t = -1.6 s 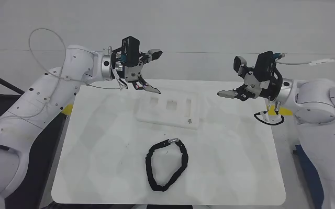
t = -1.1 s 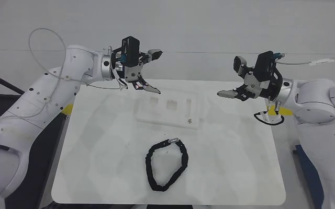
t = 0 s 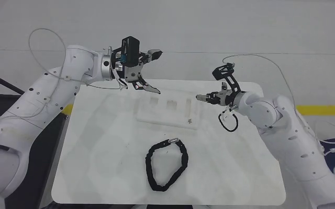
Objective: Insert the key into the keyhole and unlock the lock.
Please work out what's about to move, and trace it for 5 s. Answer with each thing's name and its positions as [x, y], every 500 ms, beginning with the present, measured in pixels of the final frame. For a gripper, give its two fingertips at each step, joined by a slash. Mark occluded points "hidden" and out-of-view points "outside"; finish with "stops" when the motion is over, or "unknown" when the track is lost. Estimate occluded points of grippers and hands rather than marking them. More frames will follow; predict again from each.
small metal key: [190, 122] [190, 122] [190, 122] [190, 122] hidden hidden hidden hidden hidden hidden [197, 109]
robot's right gripper: [196, 98]/[220, 88] [179, 106]/[204, 101] [179, 106]/[204, 100] [176, 110]/[202, 104] [171, 124]/[198, 119] [181, 122]/[193, 120] [186, 121]/[190, 121] [188, 121]/[189, 121] [195, 118]/[195, 118] [198, 116]/[199, 116] [197, 111]/[198, 111]

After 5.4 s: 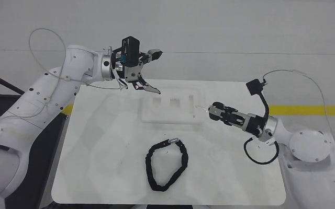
robot's left gripper: [161, 51]/[159, 94] [161, 51]/[159, 94] [165, 64]/[163, 104] [174, 100]/[167, 135] [176, 123]/[166, 154] [176, 125]/[166, 156] [174, 121]/[169, 153] [173, 128]/[171, 159] [173, 135]/[173, 152] [174, 133]/[173, 149] [174, 140]/[174, 141]
robot's right gripper: [208, 109]/[208, 109] [215, 107]/[215, 107] stops

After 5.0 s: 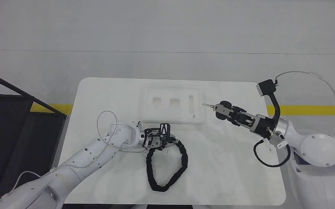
small metal key: [210, 106] [210, 106] [208, 123] [208, 130] [205, 129] [205, 127] [205, 127] [200, 126] stops
black sleeved chain lock: [166, 164] [167, 159] [172, 148] [175, 138] [177, 133] [177, 129] [176, 127] [179, 132] [178, 129] stops
robot's left gripper: [174, 140]/[174, 141] [179, 135]/[179, 136] [181, 134]/[181, 135] [185, 130]/[185, 131] [189, 119]/[189, 121] [189, 118]/[189, 120] [188, 119]/[188, 120] [191, 120]/[191, 121] stops
robot's right gripper: [215, 107]/[215, 107] [215, 107]/[215, 107] [214, 123]/[214, 122] [212, 132]/[213, 132] [210, 129]/[210, 129] [210, 127]/[211, 127] [211, 128]/[211, 127] [205, 126]/[206, 126] [206, 125]/[207, 125] stops

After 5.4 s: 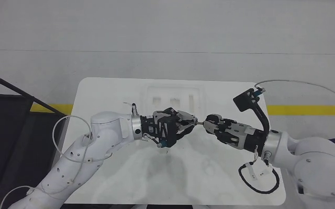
robot's left gripper: [193, 118]/[193, 119] [193, 117]/[194, 119] [195, 120]/[195, 121] [193, 119]/[193, 120] [185, 118]/[185, 120] [186, 117]/[186, 118] [188, 118]/[188, 120] [189, 120]/[189, 121] [189, 121]/[189, 122] [187, 121]/[186, 123] [186, 125]/[186, 126]
robot's right gripper: [203, 123]/[203, 123] [200, 124]/[200, 124] [199, 125]/[200, 125] [195, 128]/[211, 115] [200, 156]/[212, 113] [192, 162]/[206, 114] [188, 166]/[202, 118] [187, 162]/[201, 117] [187, 167]/[199, 122] [191, 157]/[205, 113] [191, 159]/[203, 114]

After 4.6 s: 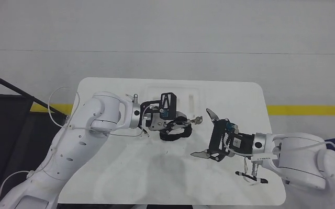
small metal key: [196, 121] [196, 125] [197, 128] [197, 129] [197, 129] [198, 135] [193, 149] [195, 160] [197, 158] stops
black sleeved chain lock: [175, 131] [175, 132] [175, 134] [175, 134] [175, 135] [177, 139] [173, 144] [173, 149] stops
robot's left gripper: [186, 121]/[186, 123] [186, 125]/[186, 127] [186, 127]/[186, 128] [186, 128]/[186, 129] [187, 129]/[187, 130] [187, 132]/[187, 133] [181, 146]/[181, 148] [187, 150]/[184, 165] [186, 96]/[184, 134] [162, 57]/[166, 96] [158, 54]/[162, 92]
robot's right gripper: [192, 158]/[204, 113] [192, 160]/[203, 113] [200, 156]/[203, 113] [196, 134]/[197, 124] [198, 129]/[198, 129] [198, 137]/[199, 134] [220, 148]/[233, 112] [223, 154]/[236, 116] [217, 143]/[228, 105] [216, 110]/[227, 75] [220, 104]/[230, 70]

